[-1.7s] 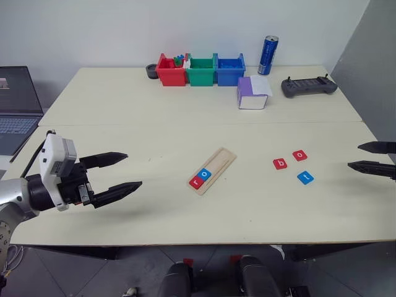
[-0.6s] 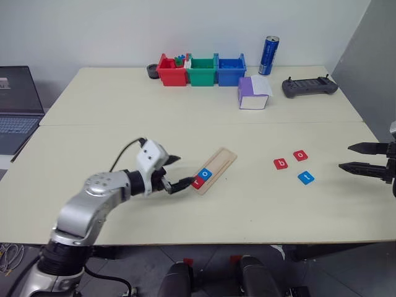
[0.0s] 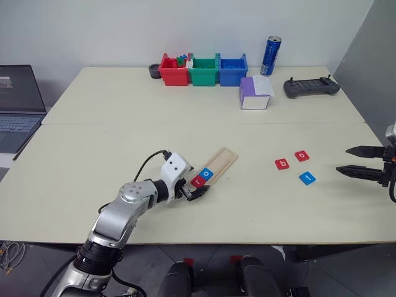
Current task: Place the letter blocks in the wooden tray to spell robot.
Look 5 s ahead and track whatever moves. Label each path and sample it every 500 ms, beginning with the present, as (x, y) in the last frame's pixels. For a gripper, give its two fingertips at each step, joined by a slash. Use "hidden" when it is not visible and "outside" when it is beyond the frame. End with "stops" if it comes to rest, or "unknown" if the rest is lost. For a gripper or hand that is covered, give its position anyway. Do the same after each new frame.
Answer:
wooden tray: (213, 171) (213, 171) (213, 171) (213, 171) (214, 171) (216, 172) (221, 177) (229, 187) (238, 191) (247, 185) (250, 187)
red letter r block: (197, 182) (197, 182) (197, 182) (197, 182) (198, 181) (199, 181) (202, 183) (206, 189) (212, 189) (222, 183) (225, 184)
blue letter o block: (205, 174) (205, 174) (205, 174) (205, 174) (206, 174) (208, 174) (210, 178) (217, 186) (224, 189) (234, 183) (237, 184)
left gripper: (194, 168)/(210, 186) (195, 168)/(212, 186) (195, 168)/(214, 186) (196, 168)/(216, 186) (198, 169)/(216, 185) (199, 170)/(215, 185) (203, 173)/(216, 190) (211, 179)/(218, 199) (220, 180)/(223, 203) (229, 174)/(233, 196) (233, 175)/(235, 198)
right gripper: (345, 151)/(336, 168) (345, 151)/(336, 169) (345, 151)/(335, 169) (345, 152)/(335, 169) (346, 154)/(335, 171) (346, 154)/(335, 172) (339, 158)/(330, 177) (324, 167)/(318, 190) (313, 173)/(309, 199) (310, 175)/(305, 202) (307, 174)/(302, 200)

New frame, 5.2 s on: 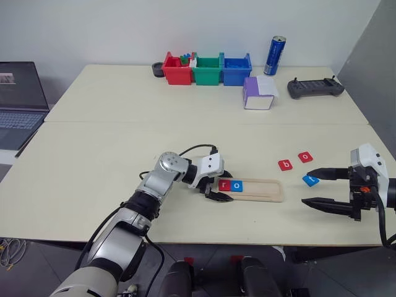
left gripper: (233, 177)/(234, 200) (233, 178)/(235, 200) (233, 178)/(235, 203) (231, 169)/(232, 196) (220, 157)/(223, 183) (185, 156)/(189, 181) (170, 161)/(174, 186) (167, 167)/(171, 194) (169, 171)/(173, 198) (171, 173)/(175, 200) (170, 173)/(175, 201)
right gripper: (306, 173)/(301, 200) (308, 171)/(302, 197) (306, 171)/(300, 197) (307, 170)/(302, 195) (309, 169)/(303, 193) (312, 168)/(305, 191) (311, 157)/(298, 176) (315, 155)/(292, 165) (307, 155)/(283, 160) (299, 156)/(275, 164) (295, 157)/(271, 165)

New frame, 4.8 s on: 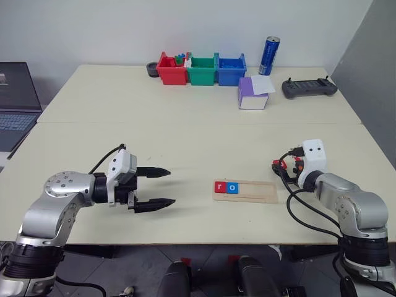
red letter b block: (282, 165) (282, 165) (282, 165) (282, 165) (282, 165) (282, 165) (282, 165) (280, 164) (289, 177) (298, 191) (298, 199)
right gripper: (296, 157)/(272, 165) (294, 157)/(269, 164) (293, 157)/(268, 163) (291, 157)/(267, 163) (290, 157)/(265, 163) (290, 159)/(266, 165) (291, 161)/(266, 168) (287, 162)/(273, 167) (296, 176)/(284, 180) (304, 190)/(291, 194) (304, 197)/(288, 202)

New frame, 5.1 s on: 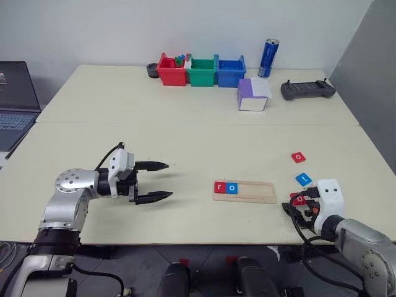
red letter b block: (298, 199) (299, 199) (299, 199) (299, 199) (299, 199) (277, 191) (253, 186) (245, 187) (245, 188) stops
right gripper: (308, 196)/(282, 204) (306, 190)/(296, 209) (304, 184)/(309, 213) (294, 190)/(302, 217) (294, 192)/(298, 209) (273, 183)/(277, 199) (249, 178)/(252, 193) (241, 180)/(242, 193) (242, 181)/(242, 195) (240, 179)/(241, 198) (238, 177)/(239, 200)

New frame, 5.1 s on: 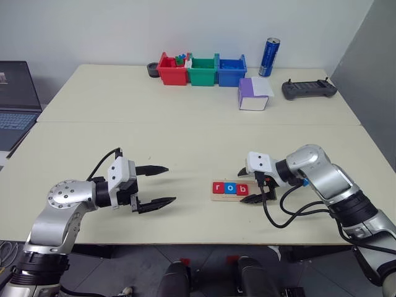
right gripper: (238, 176)/(239, 201) (239, 181)/(241, 204) (239, 196)/(238, 199) (239, 194)/(238, 197) (250, 178)/(250, 181) (280, 163)/(278, 168) (324, 159)/(310, 172) (332, 162)/(314, 173) (335, 157)/(316, 167) (331, 150)/(311, 160) (330, 149)/(310, 157)

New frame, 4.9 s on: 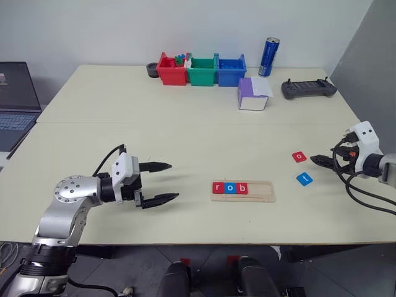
red letter o block: (299, 157) (299, 157) (299, 157) (299, 157) (299, 157) (300, 155) (302, 153) (298, 172) (295, 188) (294, 198) (294, 198)
left gripper: (172, 166)/(179, 194) (169, 165)/(176, 193) (169, 165)/(176, 194) (171, 165)/(178, 193) (171, 165)/(178, 192) (172, 164)/(179, 192) (173, 163)/(180, 192) (176, 163)/(183, 192) (178, 163)/(184, 191) (180, 162)/(185, 191) (182, 162)/(186, 190)
right gripper: (330, 149)/(310, 158) (328, 147)/(308, 155) (318, 143)/(298, 150) (314, 146)/(294, 151) (310, 149)/(292, 154) (309, 149)/(293, 154) (308, 148)/(296, 154) (303, 169)/(293, 175) (301, 186)/(289, 190) (309, 190)/(293, 197) (315, 182)/(303, 201)

